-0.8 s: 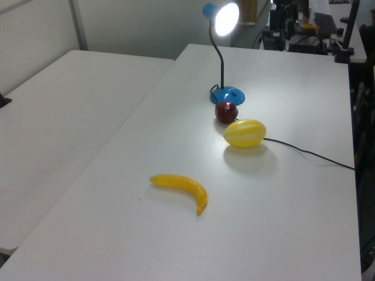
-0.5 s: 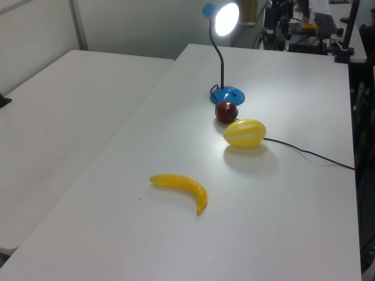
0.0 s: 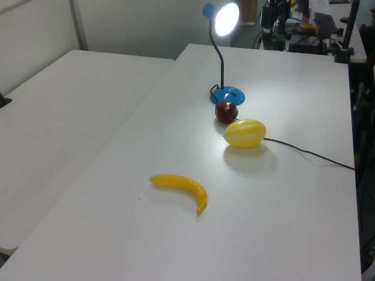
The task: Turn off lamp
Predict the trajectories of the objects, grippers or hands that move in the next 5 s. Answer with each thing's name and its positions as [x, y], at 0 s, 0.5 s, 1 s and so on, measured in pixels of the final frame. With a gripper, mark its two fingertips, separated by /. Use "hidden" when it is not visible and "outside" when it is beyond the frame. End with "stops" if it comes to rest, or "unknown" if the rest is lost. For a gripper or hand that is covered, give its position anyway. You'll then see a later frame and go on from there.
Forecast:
gripper: [281, 34]/[269, 40] [271, 41]/[267, 43] [253, 54]/[253, 54] [239, 68]/[239, 68] [234, 77]/[234, 77] [231, 90]/[231, 90] [234, 93]/[234, 93] [236, 93]/[235, 93] stops

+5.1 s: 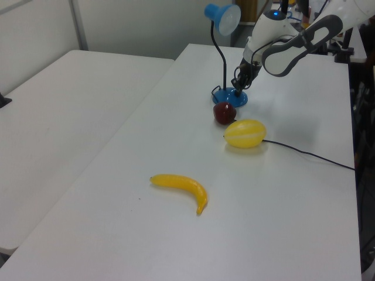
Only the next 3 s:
gripper: [237, 94]/[237, 94] [237, 94]/[237, 94] [237, 94]/[237, 94] [244, 100]/[244, 100] [254, 96]/[254, 96] [268, 68]/[259, 73] [279, 48]/[266, 59]

